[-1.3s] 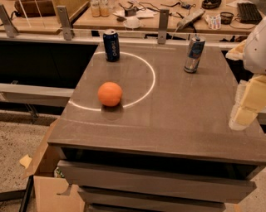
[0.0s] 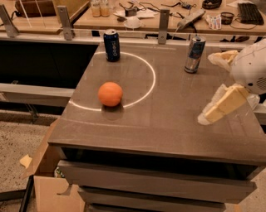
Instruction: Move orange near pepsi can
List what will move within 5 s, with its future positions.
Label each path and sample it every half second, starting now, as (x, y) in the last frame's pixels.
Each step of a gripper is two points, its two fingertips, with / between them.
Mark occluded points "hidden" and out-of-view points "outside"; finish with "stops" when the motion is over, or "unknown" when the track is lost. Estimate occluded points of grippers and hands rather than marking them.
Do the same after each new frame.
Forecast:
orange: (110, 94) (110, 94) (110, 94) (110, 94) (110, 94) (110, 94) (110, 94) (110, 94) (107, 94) (122, 78) (136, 67)
robot gripper with cream fingers: (201, 121)/(210, 58) (188, 113)/(203, 55) (173, 111)/(192, 55) (156, 110)/(178, 58) (140, 109)/(162, 63) (125, 110)/(147, 66) (113, 110)/(134, 69) (104, 105)/(117, 77) (99, 102)/(108, 82) (112, 84)/(124, 67) (125, 71)/(140, 56)

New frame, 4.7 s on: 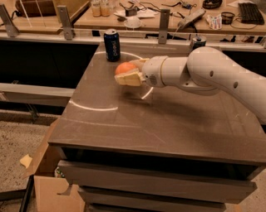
orange: (126, 73) (138, 66) (138, 64) (135, 61) (132, 58) (130, 57) (128, 56) (127, 56) stops
robot gripper with cream fingers: (117, 78)/(130, 63) (127, 70)/(142, 55) (127, 67)/(143, 53) (125, 64)/(140, 51) (123, 61)/(138, 49) (120, 60)/(135, 48) (117, 62)/(137, 47) (113, 65)/(140, 46) (109, 69)/(143, 45) (114, 71)/(150, 46) (118, 74)/(156, 48)

